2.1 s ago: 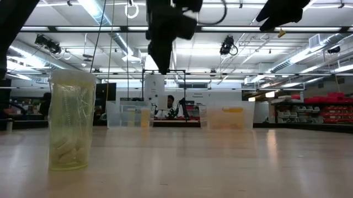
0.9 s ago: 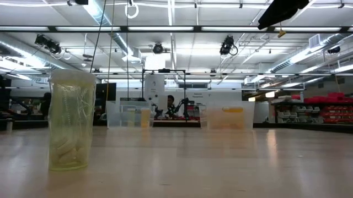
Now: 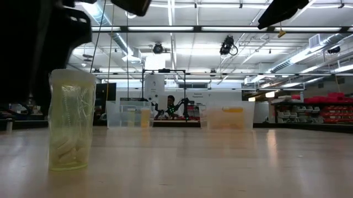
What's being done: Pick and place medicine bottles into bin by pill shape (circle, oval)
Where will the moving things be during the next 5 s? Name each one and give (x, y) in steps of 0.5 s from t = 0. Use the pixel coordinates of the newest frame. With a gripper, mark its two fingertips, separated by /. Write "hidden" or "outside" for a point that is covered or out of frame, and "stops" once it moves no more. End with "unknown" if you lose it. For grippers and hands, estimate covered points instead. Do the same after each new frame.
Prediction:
translucent yellow pill bottle: (71, 119) (72, 119) (90, 119) (132, 92) (150, 74) (148, 78) (137, 84) (131, 97) (129, 112) (127, 116) (128, 117)
robot's left gripper: (44, 104)/(12, 101) (74, 105)/(64, 102) (90, 104)/(83, 102) (134, 78)/(132, 74) (153, 66)/(152, 65) (148, 75)/(149, 76) (136, 82)/(139, 82) (125, 99)/(127, 100) (125, 111)/(128, 112) (124, 114)/(127, 115) (129, 102)/(134, 104)

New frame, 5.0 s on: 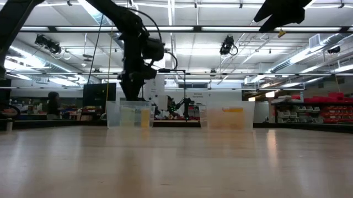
robot's left gripper: (129, 102)/(134, 104) (152, 59)/(155, 56) (179, 7)/outside (166, 40)/(165, 39) (140, 19)/(140, 18) (115, 37)/(115, 37) (98, 44)/(98, 44) (89, 41)/(89, 41) (88, 24)/(88, 23) (88, 35)/(88, 35) (88, 33)/(87, 32)
robot's right gripper: (254, 23)/(260, 33) outside/(269, 11) (288, 10)/(284, 18) outside (273, 27)/(273, 27) (267, 49)/(267, 49) (267, 54)/(267, 54) (268, 54)/(268, 54) (265, 57)/(265, 57) stops

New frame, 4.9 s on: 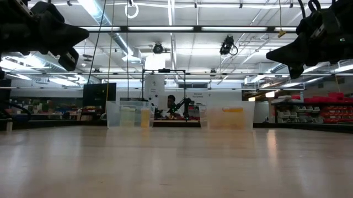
robot's left gripper: (89, 36)/(87, 33) (74, 32)/(72, 31) stops

